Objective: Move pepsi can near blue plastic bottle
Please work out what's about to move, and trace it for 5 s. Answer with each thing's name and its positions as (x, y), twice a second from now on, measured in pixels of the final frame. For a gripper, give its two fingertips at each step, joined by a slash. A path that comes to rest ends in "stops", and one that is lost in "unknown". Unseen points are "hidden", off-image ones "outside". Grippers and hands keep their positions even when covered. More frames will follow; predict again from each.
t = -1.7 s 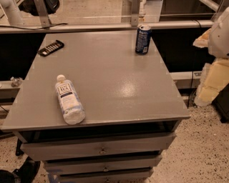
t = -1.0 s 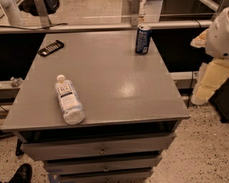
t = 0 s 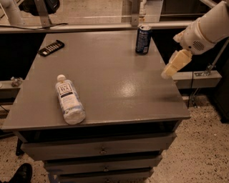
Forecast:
blue pepsi can: (143, 40) (143, 40) (143, 40) (143, 40) (143, 40) (143, 40) (143, 40) (143, 39) (145, 38) (144, 36) (139, 29)
robot gripper with yellow fingers: (164, 76)/(174, 39) (154, 66)/(167, 36) (144, 57)/(161, 33) (143, 56)/(160, 33) (140, 53)/(156, 31) (137, 50)/(150, 32) (134, 48)/(144, 32) (133, 46)/(140, 33) (135, 44)/(140, 34) (135, 41)/(139, 33) (130, 35)/(134, 28)

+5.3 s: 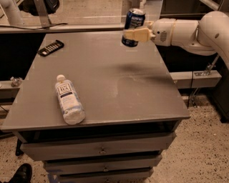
blue pepsi can: (133, 28) (131, 31) (126, 36) (118, 54) (106, 74) (94, 83) (85, 87) stops
robot gripper with yellow fingers: (123, 34)/(128, 26) (121, 38)/(125, 30) (117, 44)/(121, 35) (111, 64)/(113, 52) (99, 84)/(100, 70) (87, 93)/(89, 79) (79, 98)/(80, 83) (79, 98)/(80, 83) (79, 98)/(80, 83) (79, 98)/(80, 83) (82, 101)/(80, 79)

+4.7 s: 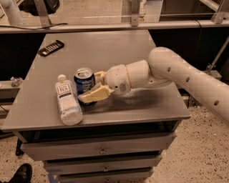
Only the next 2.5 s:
robot gripper with yellow fingers: (79, 98)/(80, 83) (83, 103)/(81, 77) (94, 102)/(86, 70) (110, 96)/(97, 60) (130, 82)/(123, 39) (145, 71)/(145, 22)

